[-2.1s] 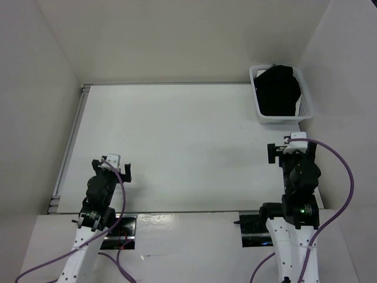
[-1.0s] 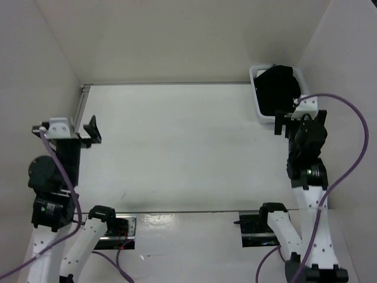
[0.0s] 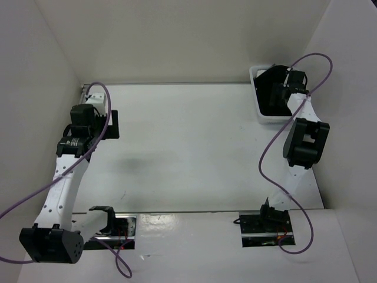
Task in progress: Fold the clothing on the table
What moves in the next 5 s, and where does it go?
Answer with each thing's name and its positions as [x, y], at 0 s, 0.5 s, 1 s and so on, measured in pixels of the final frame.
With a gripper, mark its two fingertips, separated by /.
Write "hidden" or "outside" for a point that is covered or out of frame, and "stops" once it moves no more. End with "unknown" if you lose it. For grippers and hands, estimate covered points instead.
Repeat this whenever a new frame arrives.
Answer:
black skirt: [277, 91] [273, 92] [268, 92] [260, 96] [233, 119] [214, 135] [214, 135] [214, 135] [214, 135] [211, 137] [194, 152]
robot's left gripper: [94, 127]/[116, 128] [95, 128]/[117, 128] [96, 129]/[118, 129] [96, 128]/[118, 129] [98, 128]/[120, 129] [102, 129]/[123, 131] stops
robot's right gripper: [275, 104]/[293, 106] [281, 99]/[281, 99] [277, 85]/[277, 85] [254, 72]/[254, 72] [230, 63]/[230, 63] [220, 123]/[237, 116] [210, 145]/[222, 131] [217, 146]/[228, 134] [227, 143]/[233, 137] [215, 123]/[215, 123] [191, 120]/[191, 120]

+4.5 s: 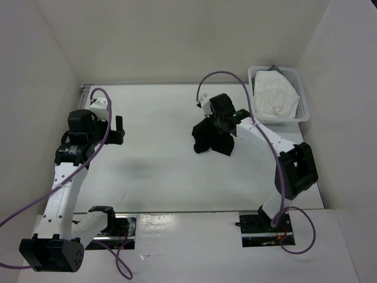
black skirt: [213, 136] [195, 151] [177, 166] [179, 166] [193, 150] [195, 149] [197, 147] [198, 145] [199, 144] [199, 144] [198, 140]
robot's left gripper: [103, 129]/[124, 132] [104, 129]/[125, 132] [106, 128]/[126, 132] [107, 130]/[127, 134] [120, 131]/[138, 140] [173, 153]/[181, 170] [190, 157]/[196, 173] [200, 154]/[208, 168] [203, 162]/[209, 176] [202, 158]/[207, 168] [199, 165]/[199, 165]
robot's right gripper: [218, 125]/[218, 125] [193, 117]/[193, 117] [181, 138]/[181, 138] [185, 127]/[185, 127] [221, 121]/[221, 121] [223, 124]/[223, 124] [232, 124]/[232, 124] stops

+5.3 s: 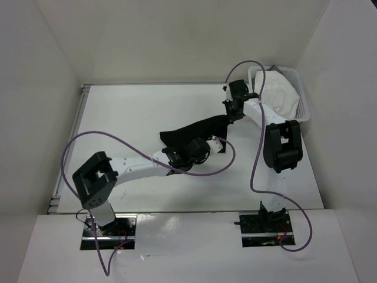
black skirt: [197, 136] [204, 134] [198, 131] [190, 144] [189, 146] [189, 143] [190, 141] [190, 141] [190, 141] [190, 141] [192, 137]
robot's left gripper: [192, 153]/[192, 153] [177, 132]/[177, 132] [156, 124]/[156, 124] [137, 125]/[137, 125] [154, 145]/[154, 145] [142, 116]/[145, 119] [106, 105]/[124, 110] [113, 111]/[132, 118] [115, 126]/[133, 131] stops
robot's right gripper: [232, 120]/[232, 120] [233, 112]/[233, 112] [234, 106]/[234, 106] [230, 123]/[230, 123] [216, 138]/[216, 138] [218, 118]/[222, 115] [223, 110]/[238, 104] [204, 124]/[216, 115] [205, 124]/[214, 116] [206, 122]/[211, 117] [207, 116]/[207, 116]

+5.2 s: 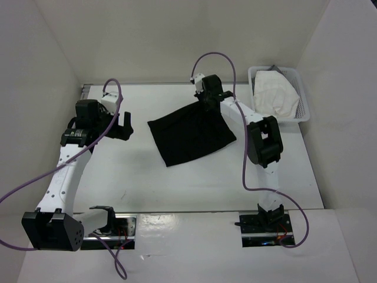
black skirt: [192, 134] [191, 131] [191, 131] [186, 132] [178, 137] [172, 152] [173, 165] stops
robot's left gripper: [114, 125]/[133, 130] [116, 127]/[134, 132] [116, 129]/[134, 134] [115, 130]/[133, 134] [115, 130]/[133, 134] [115, 129]/[133, 134] [113, 127]/[132, 132] [122, 127]/[140, 131] [160, 131]/[172, 137] [158, 125]/[166, 129] [157, 126]/[165, 129]
robot's right gripper: [206, 104]/[206, 104] [209, 96]/[223, 90] [207, 119]/[220, 113] [194, 115]/[207, 111] [174, 117]/[186, 111] [164, 134]/[173, 124] [152, 151]/[160, 139] [204, 120]/[218, 113] [213, 133]/[227, 127] stops

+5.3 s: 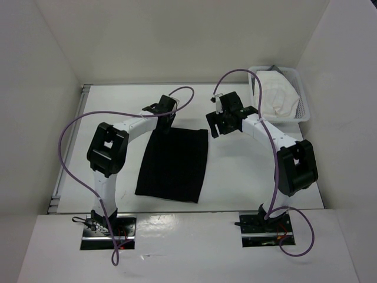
black skirt: [173, 165] [173, 165] [173, 164] [172, 164] [172, 163] [168, 155] [168, 136] [197, 139] [183, 147] [171, 162] [167, 158]
robot's left gripper: [157, 128]/[164, 131] [158, 131]/[164, 134] [161, 133]/[162, 133] [160, 133]/[160, 133] [158, 127]/[158, 127] [160, 115]/[160, 115] [173, 95]/[173, 95] [203, 109]/[203, 109] [165, 114]/[165, 114] [154, 134]/[154, 134] [141, 130]/[141, 130]
robot's right gripper: [213, 135]/[227, 130] [214, 134]/[227, 129] [214, 135]/[227, 130] [211, 134]/[224, 129] [203, 138]/[214, 134] [203, 132]/[213, 129] [204, 130]/[214, 127] [227, 116]/[239, 115] [223, 117]/[234, 115] [213, 122]/[224, 119] [181, 144]/[190, 132]

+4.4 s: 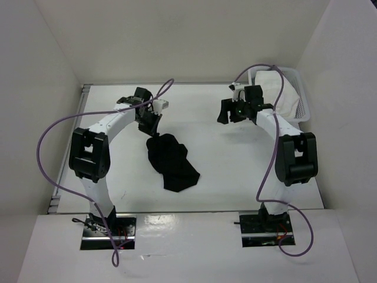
black skirt: [171, 162] [167, 159] [166, 157] [166, 157] [166, 157] [166, 157] [167, 156] [166, 141] [164, 129] [178, 158] [181, 163]
robot's left gripper: [156, 137]/[156, 137] [142, 129]/[142, 129] [141, 134]/[141, 134] [142, 136]/[142, 136] [142, 137]/[142, 137] [143, 137]/[143, 137] [144, 137]/[144, 137] [143, 117]/[143, 117] [136, 112]/[136, 112] [137, 128]/[137, 128] [147, 135]/[147, 135]
robot's right gripper: [217, 120]/[228, 118] [183, 142]/[192, 131] [173, 156]/[178, 144] [168, 166]/[171, 155] [165, 170]/[168, 158] [165, 170]/[167, 161] [168, 163]/[168, 163] [190, 108]/[190, 108] [189, 117]/[189, 117] [200, 121]/[200, 121] [208, 131]/[208, 131]

